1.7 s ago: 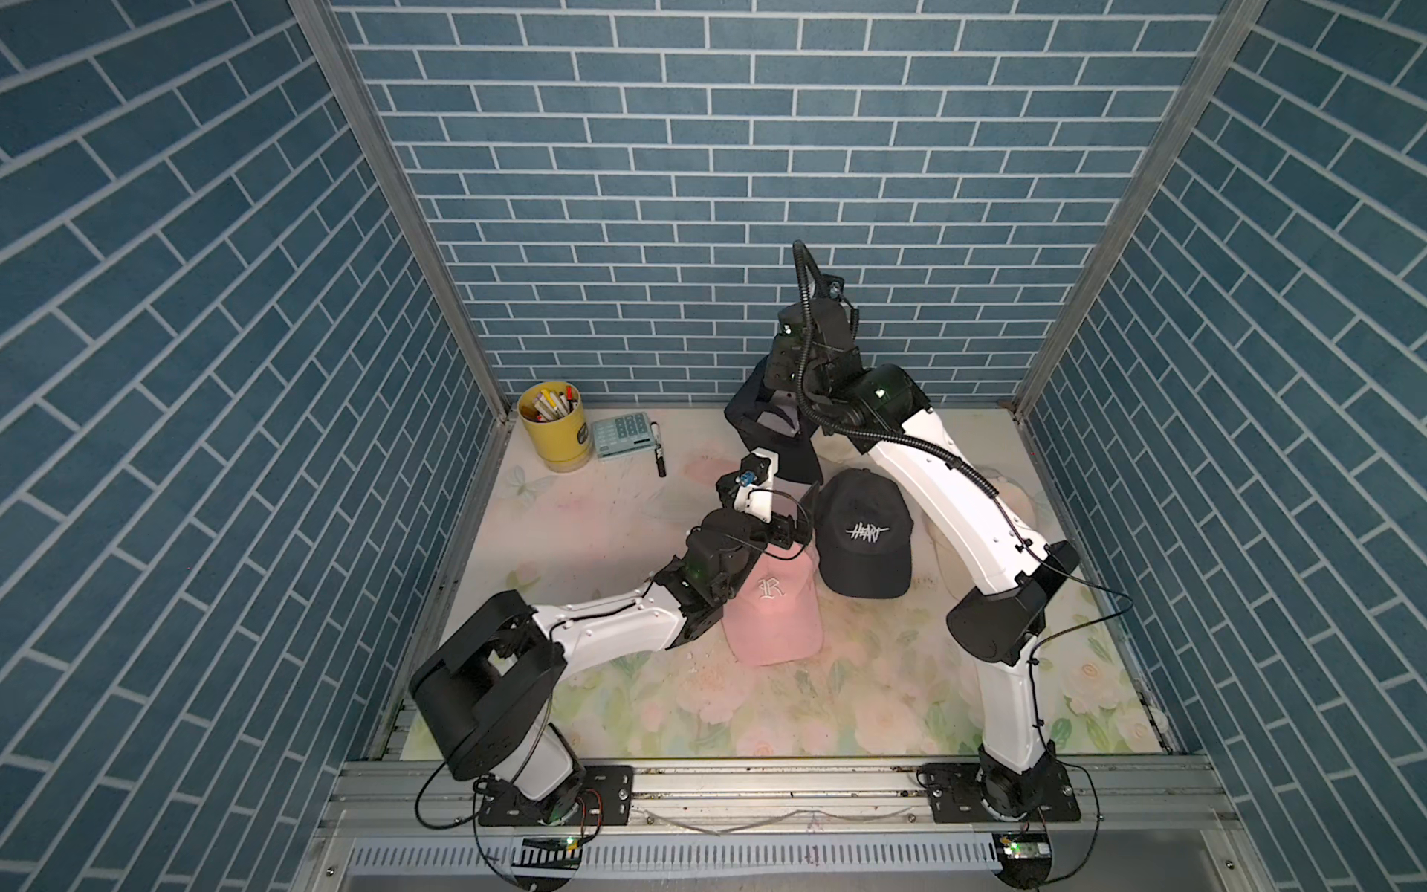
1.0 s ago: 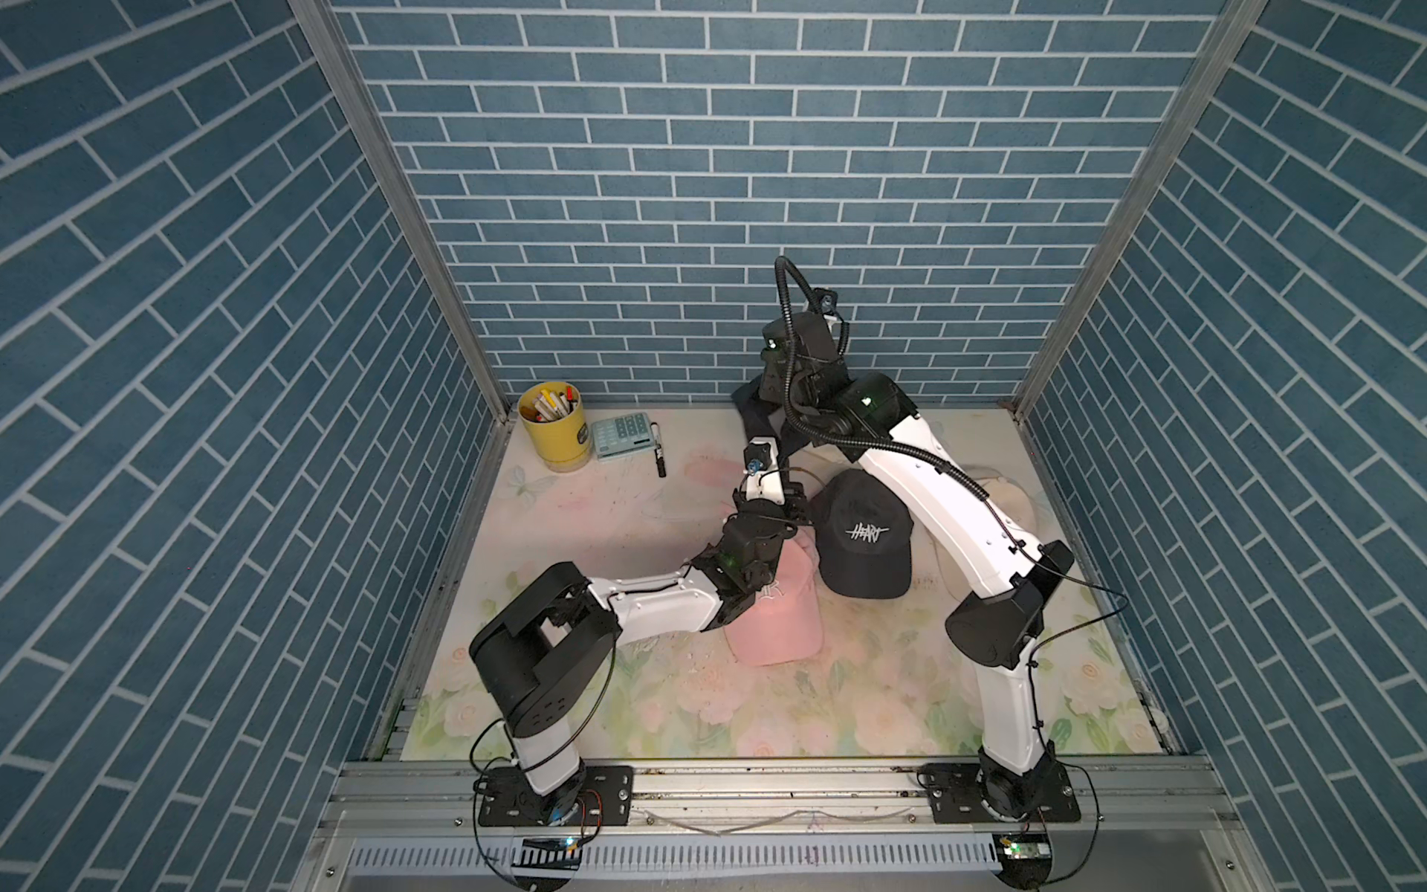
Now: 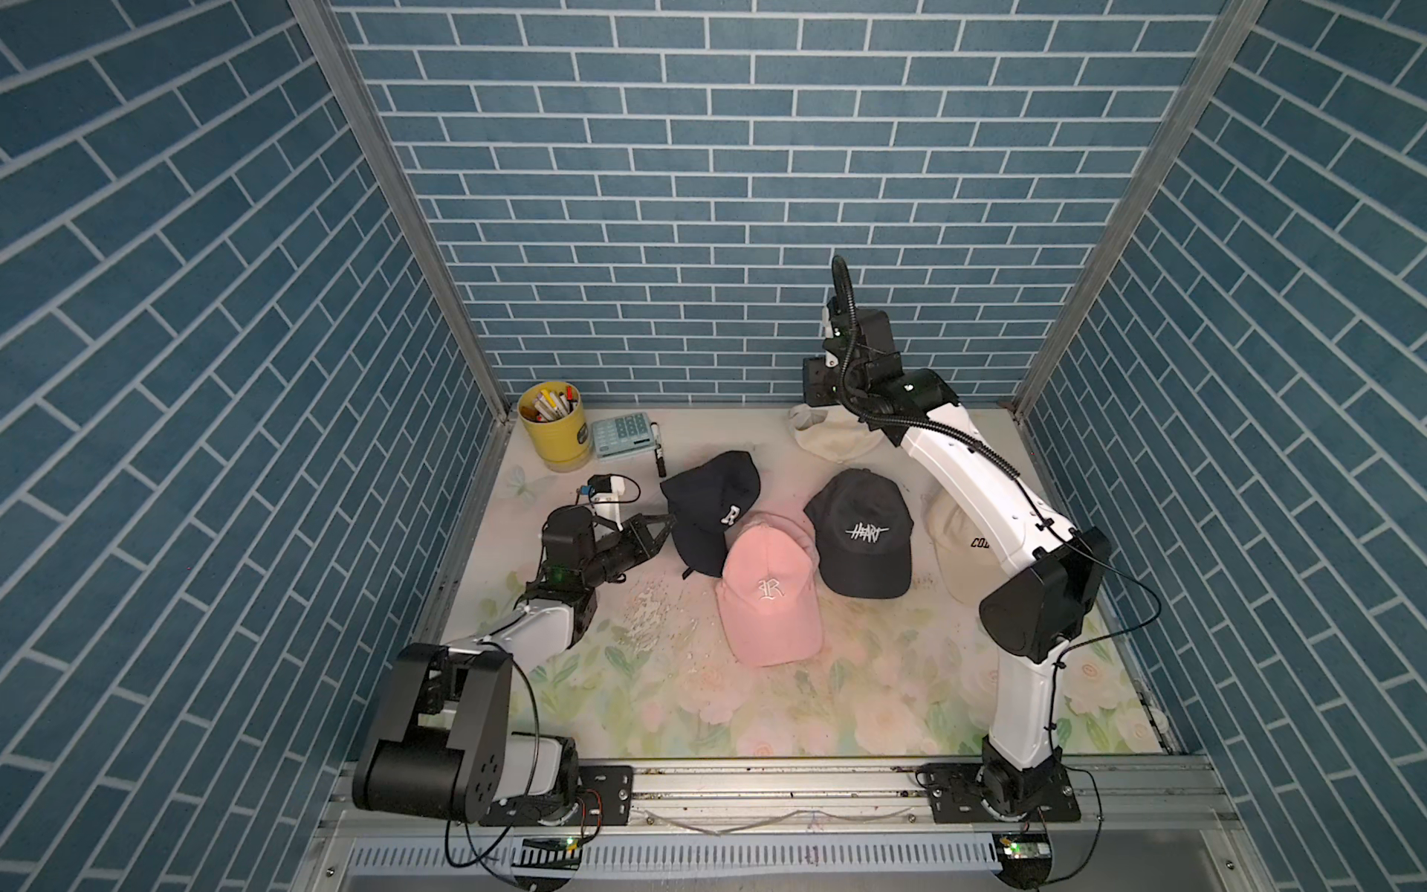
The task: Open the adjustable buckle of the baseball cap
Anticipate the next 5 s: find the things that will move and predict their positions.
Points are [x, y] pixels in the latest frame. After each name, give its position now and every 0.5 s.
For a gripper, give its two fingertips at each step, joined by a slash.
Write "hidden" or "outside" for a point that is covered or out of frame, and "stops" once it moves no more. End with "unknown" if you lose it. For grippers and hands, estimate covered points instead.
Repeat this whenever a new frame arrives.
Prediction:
black cap with letter R: [709, 511] [692, 522] stops
robot's left gripper: [675, 520]/[676, 519] [642, 552]/[649, 547] [567, 520]/[614, 500] [627, 454]/[678, 455] [642, 444]/[691, 451] [642, 444]/[691, 451] [641, 439]/[691, 447] [641, 439]/[690, 446] [647, 419]/[696, 431] [693, 333]/[740, 370] [766, 374]/[792, 413]
robot's right gripper: [804, 371]/[835, 368] [834, 386]/[864, 385] [854, 383]/[882, 381] [819, 414]/[845, 402] [793, 418]/[815, 400] [803, 432]/[821, 412] [797, 427]/[815, 408] [807, 416]/[816, 406] [812, 395]/[812, 395] [834, 341]/[834, 341] [819, 387]/[819, 387]

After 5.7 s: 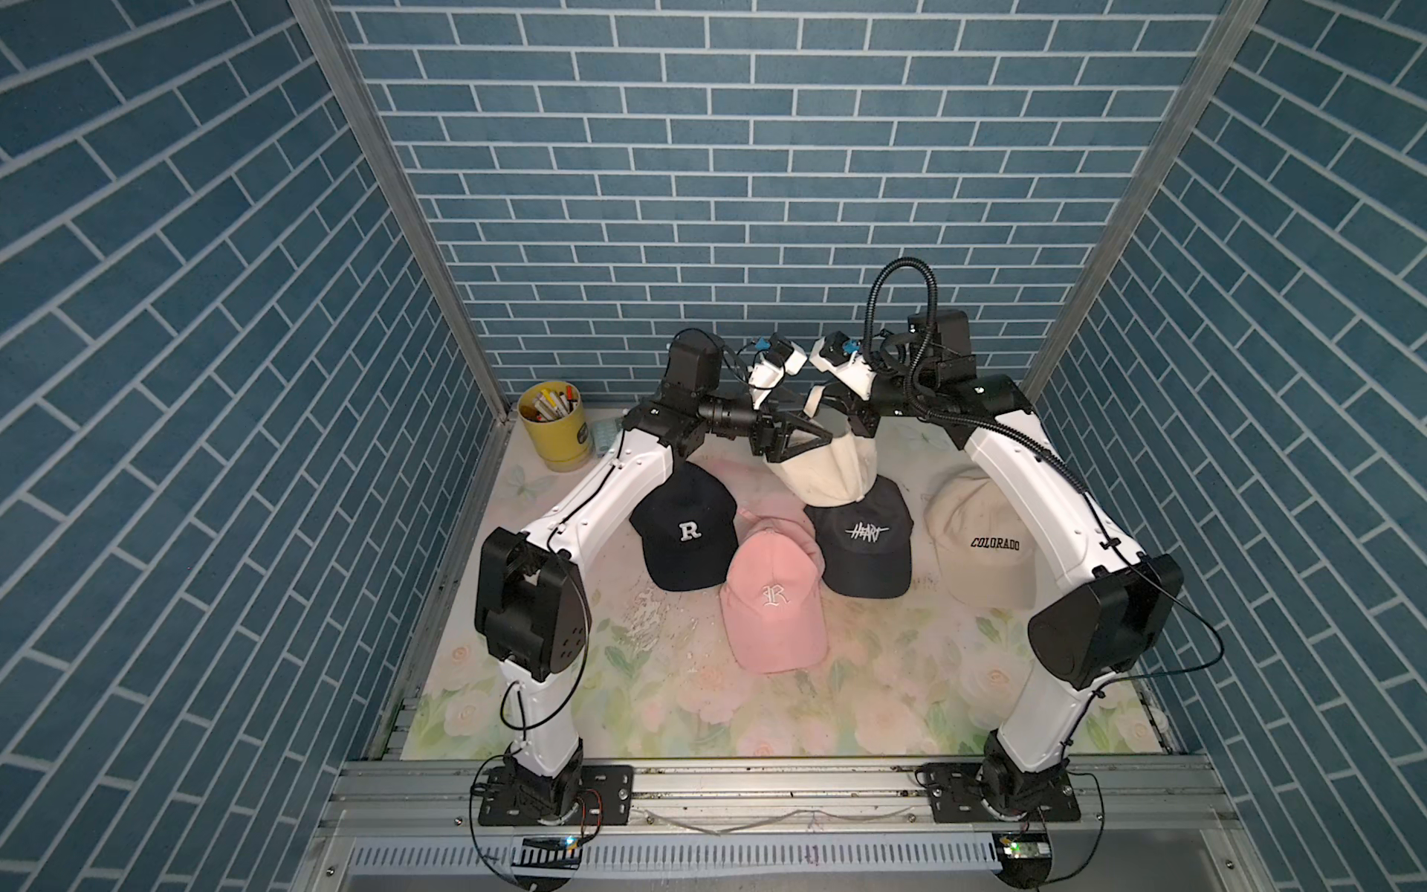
cream Colorado cap: [825, 459] [818, 465] [813, 446] [793, 426] [765, 410] [767, 424] [796, 429] [817, 434] [820, 456] [825, 482] [829, 482]
robot's left gripper: [817, 409]/[829, 437] [825, 418]/[829, 426] [826, 413]/[827, 415] [798, 362]/[801, 362] [776, 334]/[779, 334] [778, 329]/[781, 328] [771, 351]/[796, 341] [714, 337]/[760, 340] [792, 375]/[812, 395] [810, 394]/[819, 410] [812, 406]/[817, 416]
robot's right gripper: [809, 396]/[809, 396] [808, 393]/[808, 393] [811, 379]/[825, 355] [864, 341]/[897, 324] [781, 414]/[812, 393] [772, 391]/[807, 373] [804, 370]/[805, 369] [832, 367]/[833, 367] [808, 410]/[808, 409] stops

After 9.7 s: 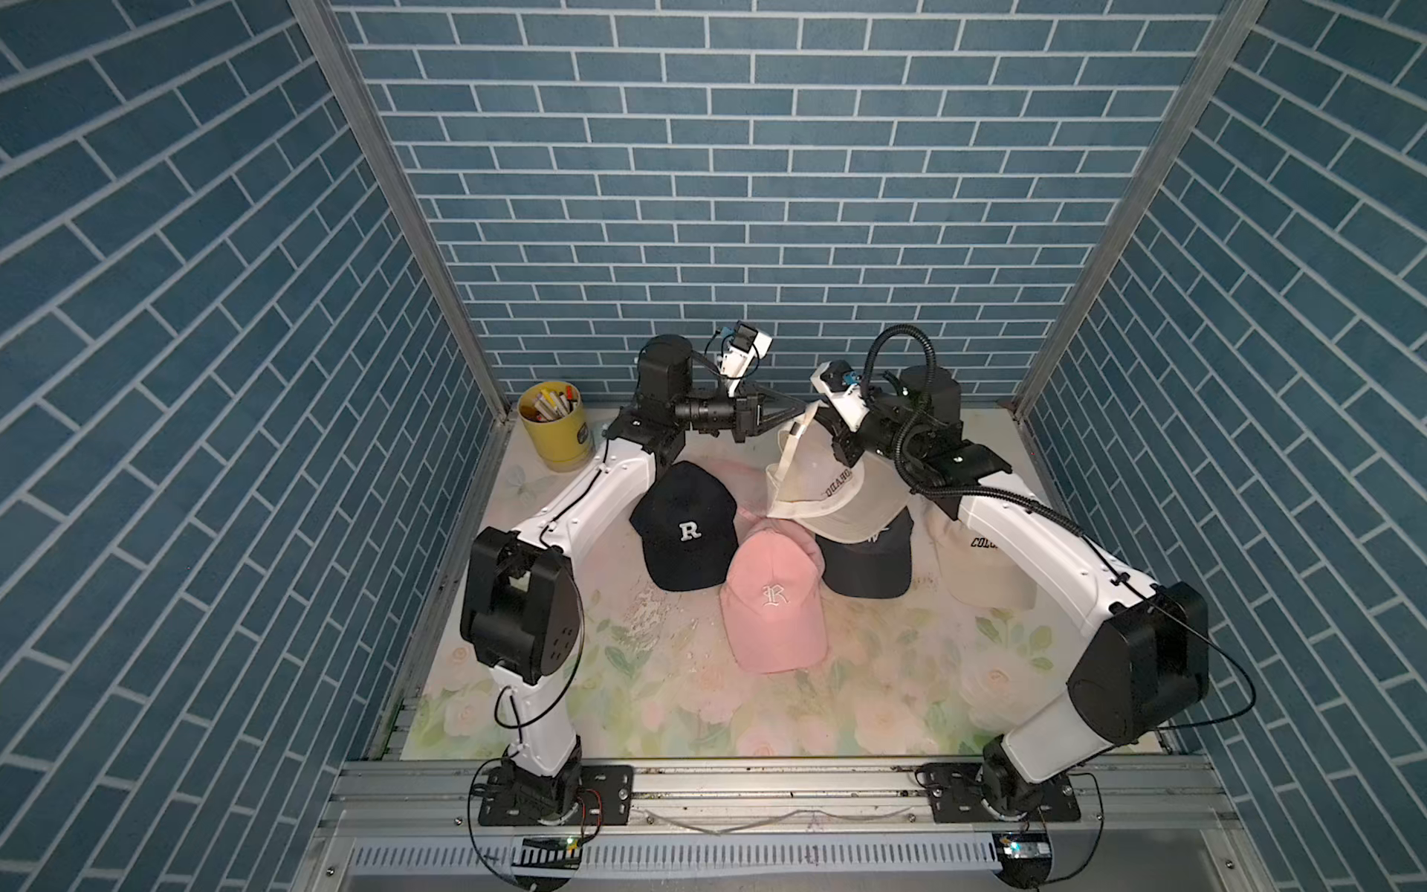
cream Colorado cap: [836, 477] [822, 477] [815, 471] [820, 450] [824, 433] [818, 441] [806, 438] [800, 441] [796, 450] [798, 455] [812, 455]
robot's left gripper: [803, 407]/[804, 407] [785, 383]/[786, 384] [776, 359]/[777, 360] [745, 349]/[779, 363] [743, 374]/[788, 397] [771, 386]/[802, 404] [789, 377]/[791, 379] [793, 380]/[795, 382] [796, 380]/[798, 381] [798, 383]/[799, 385] [794, 402]/[796, 403]
robot's right gripper: [810, 409]/[810, 408] [818, 401]/[818, 401] [819, 409]/[819, 408] [825, 380]/[825, 380] [829, 351]/[829, 351] [819, 360]/[819, 360] [802, 371]/[810, 367] [795, 383]/[809, 372] [797, 387]/[809, 375] [814, 377]/[814, 376] [835, 361]/[836, 360]

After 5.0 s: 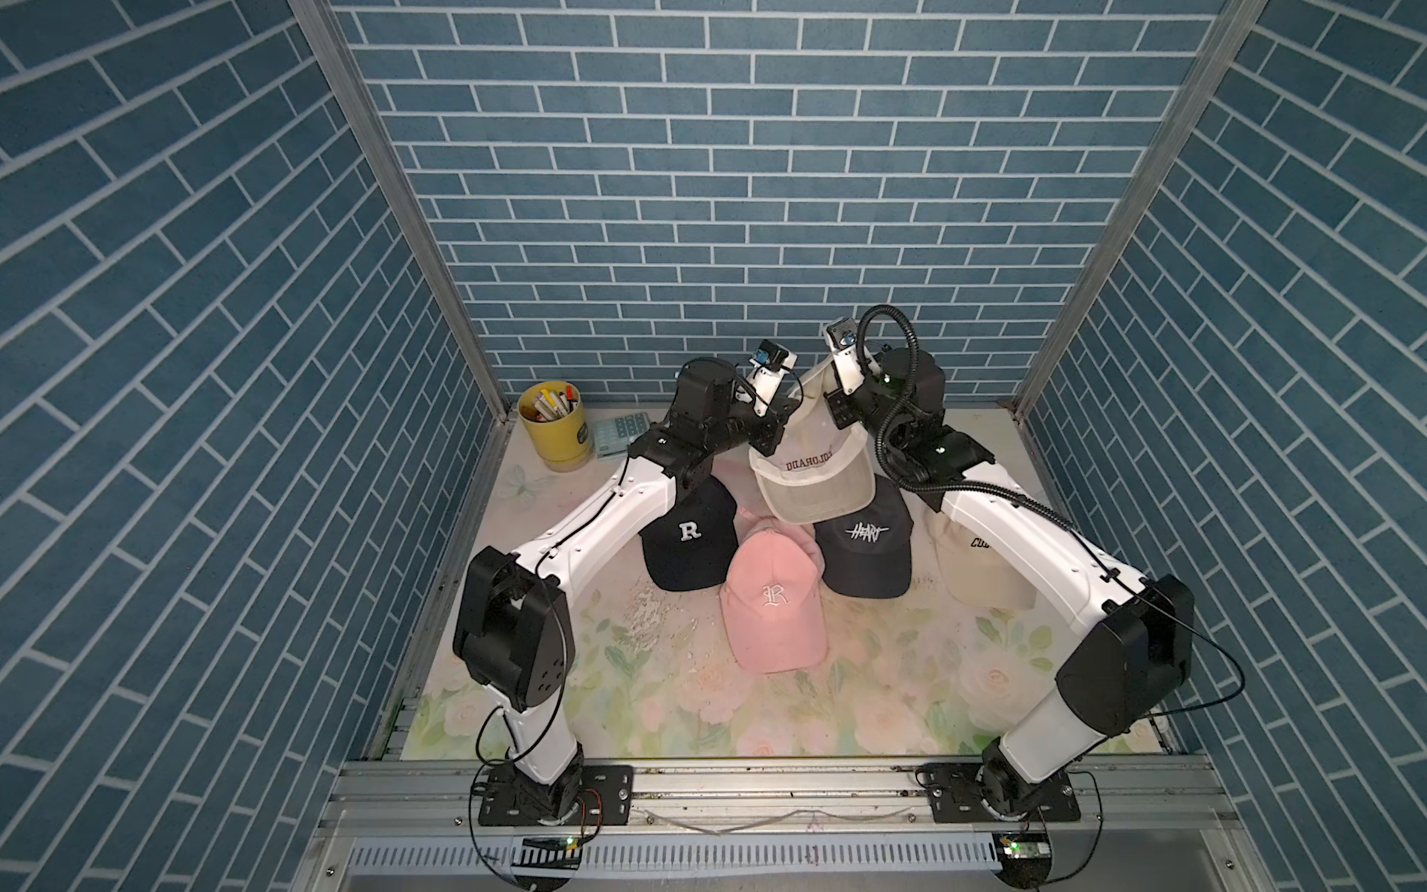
cream Colorado cap: [812, 455] [830, 426] [839, 410] [834, 414] [833, 419] [831, 419] [811, 426] [806, 436] [798, 445] [776, 455] [767, 459]
robot's left gripper: [794, 402]/[796, 403] [764, 385]/[767, 385] [735, 380]/[777, 389] [778, 447]/[817, 473] [806, 431]/[841, 453] [823, 439]/[824, 440] [797, 459]/[798, 460] [793, 424]/[794, 424] [772, 444]/[775, 441] [718, 455]/[758, 439] [658, 403]/[714, 405]
robot's right gripper: [835, 361]/[836, 360] [844, 358]/[845, 358] [868, 317]/[869, 317] [849, 339]/[851, 339] [845, 335]/[846, 335] [847, 336]/[850, 337] [860, 328]/[902, 338] [870, 357]/[915, 361] [884, 380]/[928, 384] [917, 392]/[963, 401] [955, 462]/[1013, 472]

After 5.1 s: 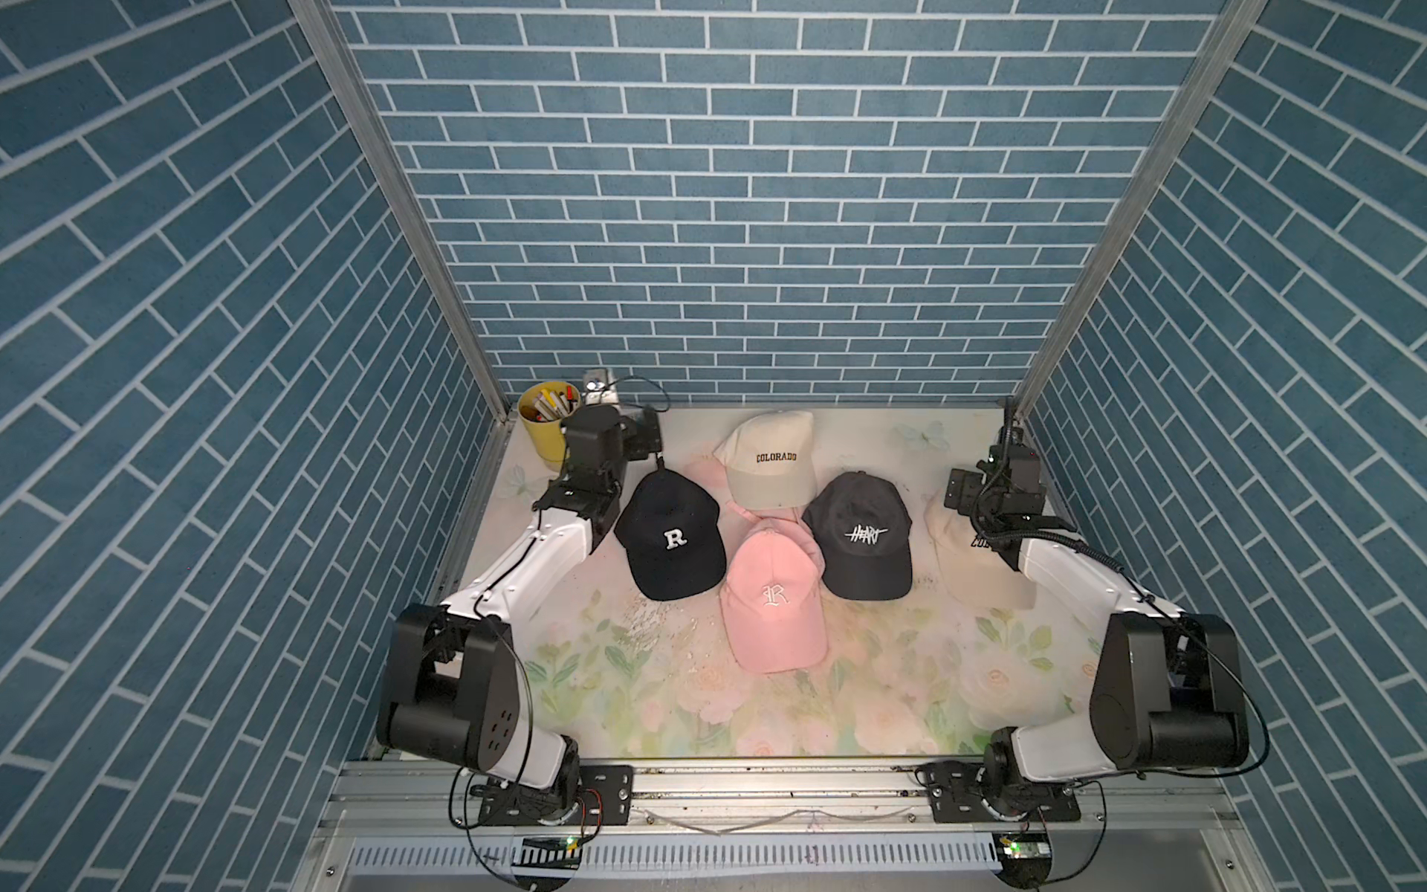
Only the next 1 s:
robot's left gripper: [598, 413]/[656, 409] [530, 518]/[588, 505] [538, 548]/[595, 537]
robot's right gripper: [961, 479]/[1018, 489] [954, 528]/[1008, 534] [945, 530]/[998, 535]

